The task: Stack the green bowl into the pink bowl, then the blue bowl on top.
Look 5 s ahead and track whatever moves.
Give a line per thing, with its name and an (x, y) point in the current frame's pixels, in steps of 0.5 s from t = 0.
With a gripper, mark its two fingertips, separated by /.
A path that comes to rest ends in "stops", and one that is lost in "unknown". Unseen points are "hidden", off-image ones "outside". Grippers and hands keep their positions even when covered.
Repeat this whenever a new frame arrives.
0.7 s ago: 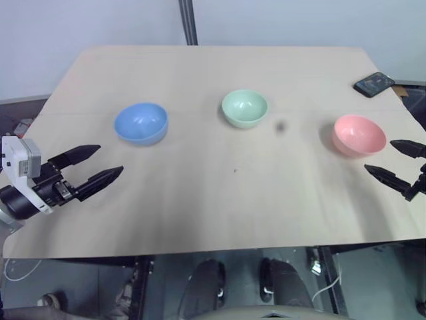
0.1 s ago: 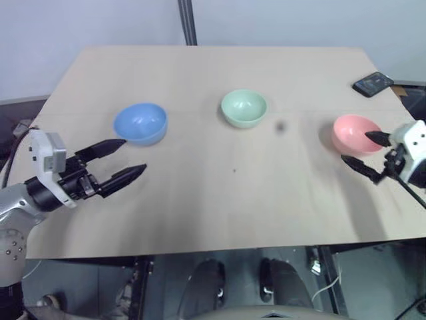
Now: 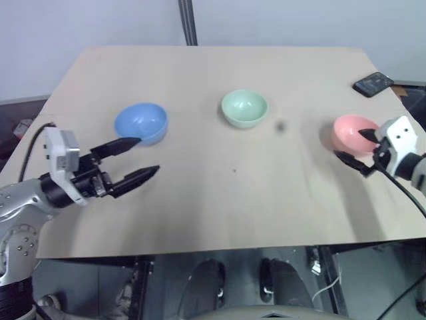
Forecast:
pink bowl: (359, 135) (315, 144) (270, 152) (236, 159) (236, 158) (230, 159) (230, 159) (230, 159) (230, 159) (232, 160) (235, 161)
green bowl: (244, 109) (242, 109) (240, 109) (239, 109) (238, 108) (233, 108) (228, 111) (219, 101) (222, 123) (232, 154) (235, 155)
blue bowl: (140, 124) (138, 124) (136, 125) (134, 125) (132, 126) (127, 128) (127, 128) (127, 128) (127, 128) (129, 127) (132, 125)
left gripper: (141, 139)/(160, 167) (147, 141)/(165, 168) (152, 143)/(170, 169) (157, 145)/(174, 169) (154, 148)/(173, 172) (147, 156)/(169, 179) (143, 158)/(167, 180) (148, 156)/(171, 178) (152, 153)/(175, 176) (143, 145)/(167, 161) (136, 136)/(156, 141)
right gripper: (357, 131)/(333, 151) (314, 143)/(297, 167) (271, 154)/(260, 183) (243, 146)/(237, 170) (259, 97)/(256, 99) (253, 107)/(252, 110) (250, 103)/(249, 105) (243, 87)/(242, 89) (247, 103)/(243, 110) (247, 121)/(241, 138) (233, 108)/(227, 132)

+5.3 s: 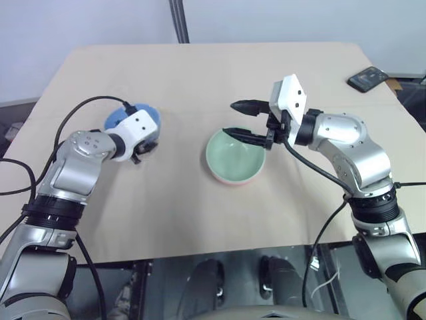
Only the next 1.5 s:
blue bowl: (132, 125) (175, 108) (238, 125) (236, 153)
left gripper: (149, 138)/(158, 143) (186, 121)/(194, 129) (238, 143)/(243, 154) (215, 116)/(226, 145)
right gripper: (230, 105)/(222, 129) (263, 109)/(253, 131) (297, 115)/(282, 133) (304, 137)/(290, 153)

